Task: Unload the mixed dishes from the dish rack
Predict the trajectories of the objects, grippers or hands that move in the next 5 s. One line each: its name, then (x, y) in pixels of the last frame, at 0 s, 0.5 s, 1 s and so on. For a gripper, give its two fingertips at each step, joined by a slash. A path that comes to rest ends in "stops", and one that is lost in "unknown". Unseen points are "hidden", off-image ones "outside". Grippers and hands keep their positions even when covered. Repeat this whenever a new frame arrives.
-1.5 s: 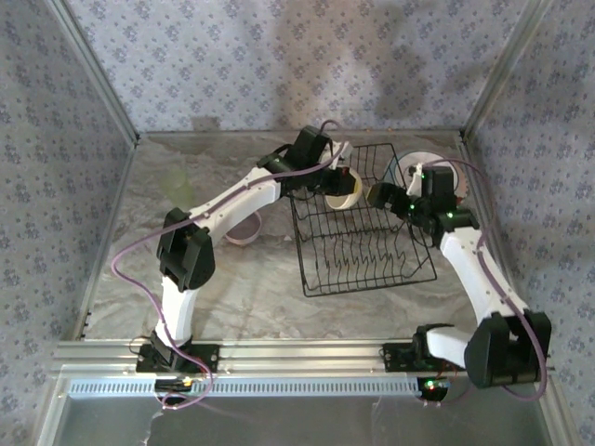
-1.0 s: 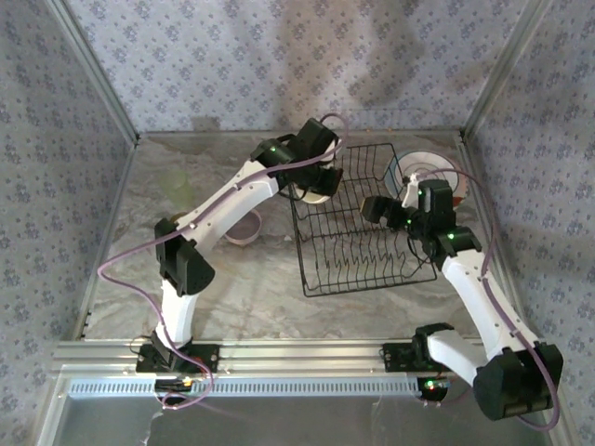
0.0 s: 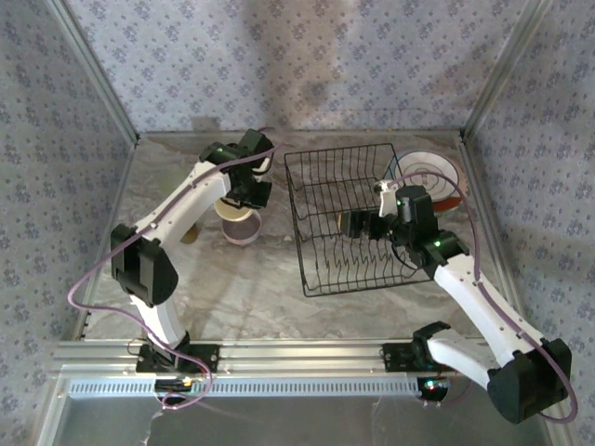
cream bowl: (234, 202) (236, 210) (238, 218) stops
robot's left gripper: (255, 204)/(255, 204) (256, 217)/(256, 217) (256, 221)/(256, 221) (255, 223)/(255, 223) (256, 225)/(256, 225) (255, 226)/(258, 227) (252, 225)/(260, 228) (245, 212)/(268, 219) (251, 196)/(278, 201) (291, 219)/(310, 222) (293, 232)/(306, 233)
robot's right gripper: (342, 218)/(371, 215) (338, 221)/(367, 217) (336, 224)/(364, 219) (332, 227)/(360, 221) (327, 230)/(354, 222) (324, 231)/(351, 223) (324, 231)/(351, 223) (326, 231)/(354, 223) (374, 213)/(405, 219) (407, 221)/(432, 236) (406, 225)/(427, 239)

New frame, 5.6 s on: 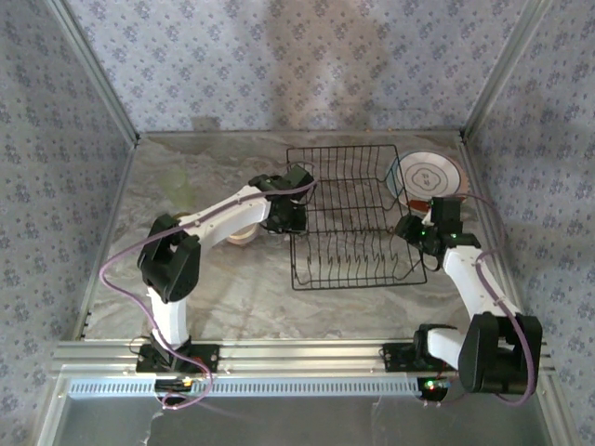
black wire dish rack: (351, 217) (348, 209) (340, 193) (337, 184) stops
robot's left gripper: (292, 231)/(294, 231) (288, 218)/(290, 218) (284, 203)/(285, 203) (280, 194)/(287, 193) (274, 177)/(298, 173) (234, 176)/(269, 174) (171, 207)/(207, 201) (156, 216)/(190, 209) (154, 212)/(187, 204) (157, 217)/(189, 209) (157, 216)/(190, 208)
robot's right gripper: (400, 227)/(414, 236) (393, 214)/(402, 220) (387, 191)/(392, 195) (376, 171)/(387, 179) (375, 154)/(397, 171) (384, 159)/(409, 174) (401, 196)/(433, 207) (403, 201)/(436, 210) (403, 201)/(437, 210) (401, 205)/(434, 214) (399, 206)/(432, 215)

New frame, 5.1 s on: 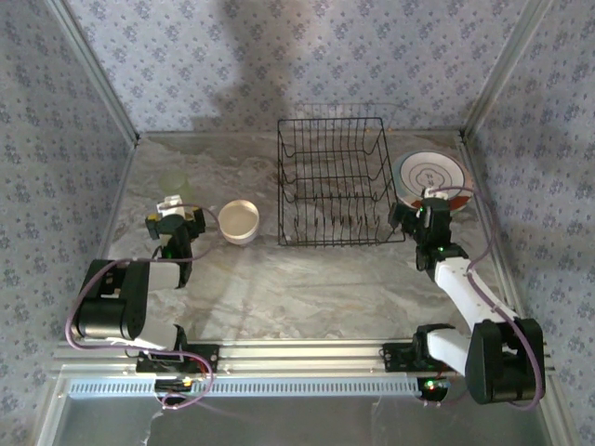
robot's right gripper: (399, 207)/(431, 215) (399, 209)/(432, 218) (400, 209)/(433, 216) (401, 206)/(434, 211) (401, 198)/(435, 202) (403, 193)/(436, 197) (403, 193)/(436, 196) (400, 194)/(432, 196) stops

